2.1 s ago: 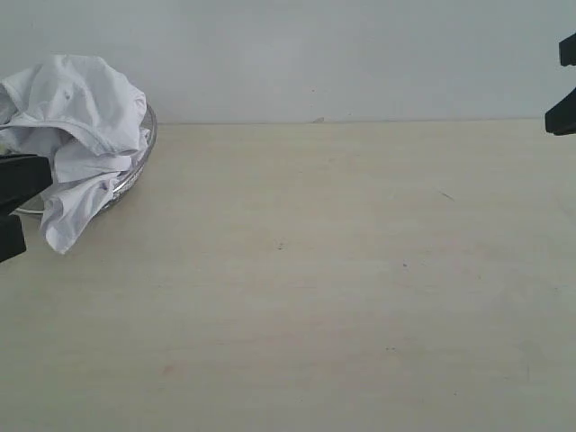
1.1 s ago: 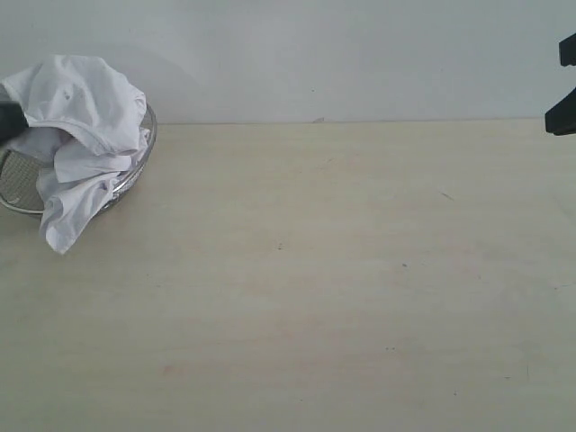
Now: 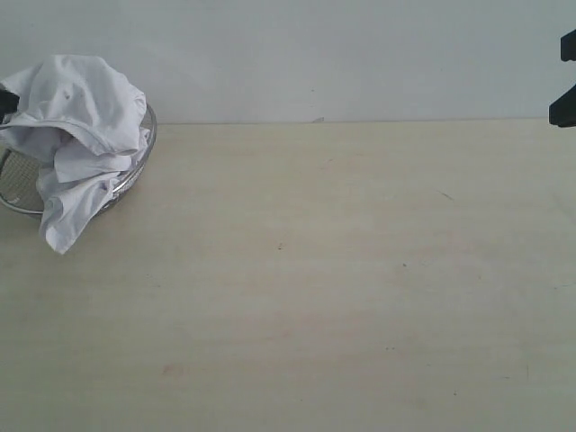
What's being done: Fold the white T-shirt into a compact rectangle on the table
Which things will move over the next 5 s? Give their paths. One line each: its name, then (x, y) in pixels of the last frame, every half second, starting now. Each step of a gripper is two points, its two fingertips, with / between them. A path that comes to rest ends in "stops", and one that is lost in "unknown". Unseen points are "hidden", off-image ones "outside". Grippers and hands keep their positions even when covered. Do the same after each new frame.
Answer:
white T-shirt: (79, 135) (80, 135) (81, 135) (80, 125) (72, 99) (104, 99) (128, 120) (150, 136) (175, 150) (200, 164) (222, 166)
robot's left gripper: outside/(17, 101) outside/(34, 135) (29, 115)/(59, 139) (46, 79)/(50, 81) outside outside outside outside outside outside outside
robot's right gripper: (548, 116)/(548, 116) (548, 116)/(548, 116) (548, 116)/(548, 116) (547, 115)/(547, 115) (547, 115)/(547, 115) (547, 115)/(547, 115) (556, 84)/(556, 84) outside outside (225, 41)/(260, 22) (148, 114)/(199, 79)

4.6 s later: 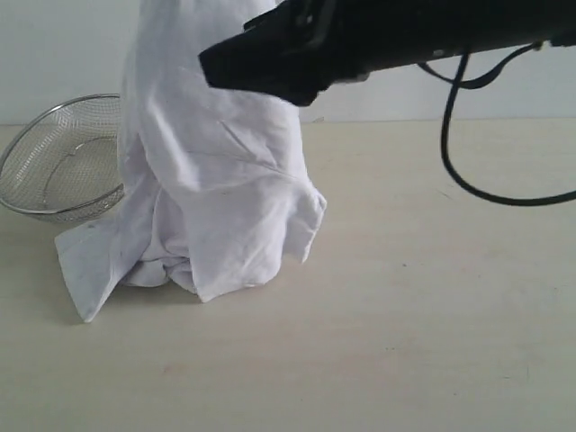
white T-shirt: (205, 166) (226, 166) (231, 166) (229, 164) (231, 163) (235, 166) (237, 160) (239, 149) (246, 138) (279, 135) (294, 140)
robot's left gripper: outside outside outside outside outside outside outside outside outside outside (201, 9)/(205, 12)
robot's right gripper: (196, 66)/(236, 40) (153, 99)/(210, 68) (178, 57)/(246, 42) (226, 43)/(227, 42) (192, 41)/(252, 20) (164, 105)/(246, 82) (232, 77)/(232, 77) (281, 12)/(281, 12) outside outside outside

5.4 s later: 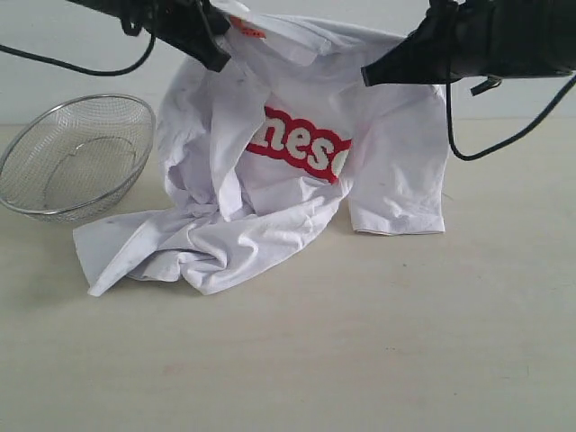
white T-shirt: (284, 158) (281, 160) (261, 196) (261, 196) (261, 196) (261, 196) (261, 196) (264, 199) (270, 204) stops
robot's left gripper: (218, 25)/(221, 29) (231, 19)/(239, 28) outside/(259, 39) (201, 66)/(203, 68) (161, 69)/(164, 70) (164, 115)/(167, 116) (166, 117)/(168, 117) (167, 117)/(169, 117) (171, 107)/(173, 107) (163, 92)/(165, 92) (266, 243)/(269, 243)
robot's right gripper: (411, 57)/(411, 57) (383, 61)/(392, 59) (381, 73)/(420, 64) (339, 128)/(359, 126) (248, 230)/(248, 230) (222, 262)/(222, 262) (225, 280)/(225, 280) (261, 290)/(261, 290) (343, 288)/(343, 288) (396, 245)/(396, 245) (337, 249)/(337, 249)

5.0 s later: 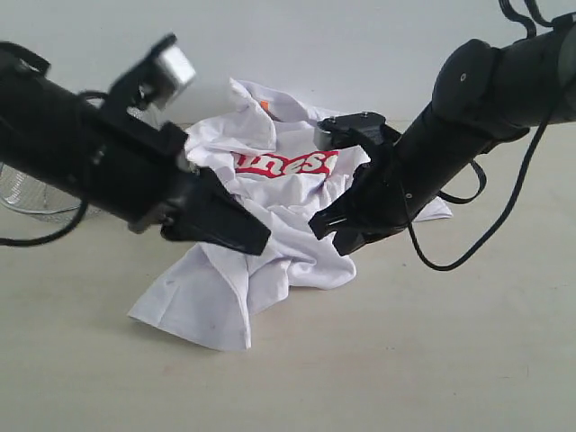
white T-shirt: (272, 205) (272, 205) (280, 207) (302, 217) (328, 231) (355, 245) (360, 247) (360, 247) (360, 248) (353, 258) (340, 272)
robot's left gripper: (266, 243)/(269, 243) (275, 301)/(278, 303) (278, 270)/(280, 271) (276, 230)/(279, 231) (277, 244)/(280, 246) (278, 249)/(280, 251) (275, 228)/(278, 230) (269, 219)/(272, 221) (266, 222)/(269, 224) (242, 200)/(245, 203) (208, 191)/(211, 193)
robot's right gripper: (337, 249)/(337, 249) (323, 263)/(323, 263) (350, 288)/(350, 288) (451, 320)/(451, 320) (467, 289)/(468, 288) (419, 348)/(457, 332) (402, 373)/(441, 352) (400, 368)/(438, 347) (415, 388)/(417, 386) (316, 372)/(316, 372) (189, 410)/(189, 410)

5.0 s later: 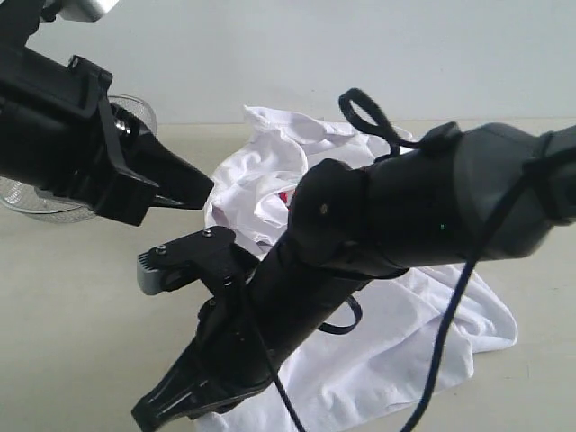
white T-shirt: (340, 272) (329, 280) (322, 285) (320, 286) (320, 286) (320, 286) (320, 286) (316, 284) (308, 282) (297, 279) (295, 279)
robot's left gripper: (208, 191)/(211, 193) (205, 192)/(208, 194) (203, 197)/(206, 200) (207, 232)/(210, 234) (267, 305)/(270, 307) (265, 329)/(268, 331) (264, 324)/(267, 325) (264, 324)/(266, 325) (264, 325)/(266, 326) (262, 318)/(265, 320) (259, 307)/(262, 309)
robot's right gripper: (189, 410)/(189, 410) (115, 416)/(116, 416) outside/(118, 410) (244, 278)/(282, 266) (419, 261)/(455, 259) (468, 327)/(505, 328) (460, 336)/(496, 338) (450, 324)/(451, 324) (417, 256)/(417, 256) (313, 255)/(313, 255) (268, 261)/(307, 268)

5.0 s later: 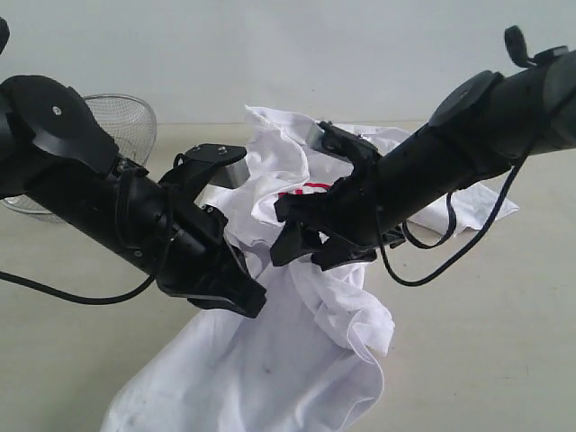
white T-shirt: (295, 279) (295, 279) (295, 279) (296, 280) (299, 281) (311, 286) (334, 295) (347, 302) stops
robot's left gripper: (259, 307)/(262, 309) (259, 307)/(262, 309) (259, 306)/(262, 308) (259, 308)/(262, 309) (259, 308)/(261, 309) (256, 309)/(258, 310) (255, 311)/(257, 313) (254, 314)/(257, 316) (255, 299)/(258, 301) (245, 229)/(248, 231) (205, 137)/(208, 138)
robot's right gripper: (268, 261)/(307, 268) (352, 273)/(381, 270) (344, 291)/(371, 282) (334, 310)/(359, 292) (362, 314)/(362, 314) (432, 324)/(432, 324) (502, 340)/(502, 340) (564, 355)/(565, 355) (517, 336)/(564, 338) (522, 191)/(522, 191) (429, 143)/(429, 143)

